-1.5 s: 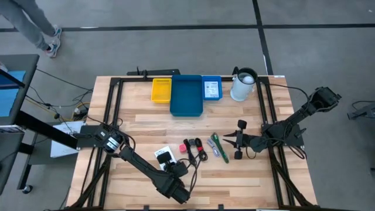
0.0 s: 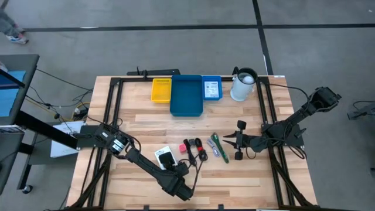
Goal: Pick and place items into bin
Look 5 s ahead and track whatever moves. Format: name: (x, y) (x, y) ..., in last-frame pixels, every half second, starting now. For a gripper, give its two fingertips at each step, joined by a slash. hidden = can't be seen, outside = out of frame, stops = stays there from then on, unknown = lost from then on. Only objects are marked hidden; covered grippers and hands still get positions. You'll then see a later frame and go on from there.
robot's left gripper: (170, 162)/(173, 169) (173, 166)/(173, 169) (171, 160)/(171, 160) (170, 161)/(170, 161) (174, 165)/(174, 165) (176, 168)/(176, 168) (173, 164)/(173, 164) (173, 164)/(173, 164) (171, 166)/(171, 166) (172, 164)/(172, 164) (164, 139)/(164, 139)
robot's right gripper: (223, 140)/(223, 137) (223, 140)/(223, 137) (223, 140)/(223, 137) (223, 140)/(223, 137) (223, 140)/(223, 138) (223, 141)/(223, 138) (222, 141)/(223, 138) (218, 144)/(218, 141) (213, 145)/(212, 143) (212, 140)/(211, 137) (213, 142)/(212, 139)

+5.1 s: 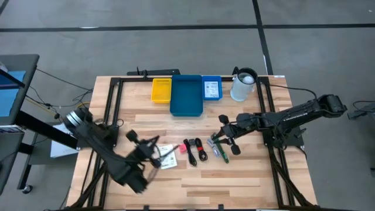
robot's left gripper: (159, 135)/(159, 135) (149, 138)/(149, 138) (160, 148)/(160, 148) (160, 146)/(160, 146) (162, 151)/(162, 151) (163, 154)/(163, 154) (162, 157)/(162, 157) (162, 160)/(162, 160) (160, 159)/(160, 159) (158, 161)/(158, 161) (157, 161)/(157, 161)
robot's right gripper: (213, 143)/(212, 140) (211, 141)/(210, 138) (210, 140)/(209, 137) (208, 134)/(207, 131) (204, 136)/(204, 133) stops

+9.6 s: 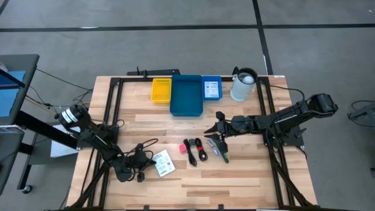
small white printed box: (163, 163) (165, 163) (167, 163) (167, 163) (167, 163) (167, 163) (167, 163) (167, 163) (167, 163) (167, 163) (165, 170)
robot's right gripper: (204, 136)/(204, 133) (204, 135)/(204, 132) (204, 135)/(204, 132) (204, 138)/(204, 135) (197, 153)/(196, 146) (189, 161)/(189, 155) (184, 164)/(185, 160) (184, 162)/(185, 157) (180, 162)/(182, 158) stops

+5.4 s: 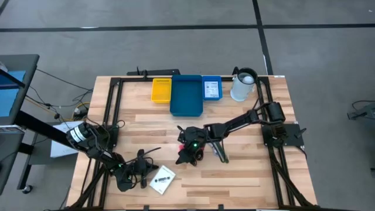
small white printed box: (162, 179) (163, 180) (163, 180) (163, 180) (164, 179) (164, 179) (165, 175) (166, 171) stops
robot's left gripper: (157, 167)/(157, 167) (157, 169)/(157, 169) (157, 169)/(157, 169) (157, 175)/(157, 175) (157, 177)/(157, 177) (158, 175)/(158, 175) (159, 171)/(159, 171) (160, 168)/(160, 168) stops
robot's right gripper: (176, 163)/(179, 160) (176, 163)/(179, 159) (177, 165)/(180, 161) (178, 165)/(180, 160) (178, 165)/(180, 160) (183, 169)/(181, 163) (196, 168)/(191, 160) (188, 164)/(183, 157) (185, 168)/(181, 160) (184, 173)/(181, 166) (182, 172)/(178, 165)

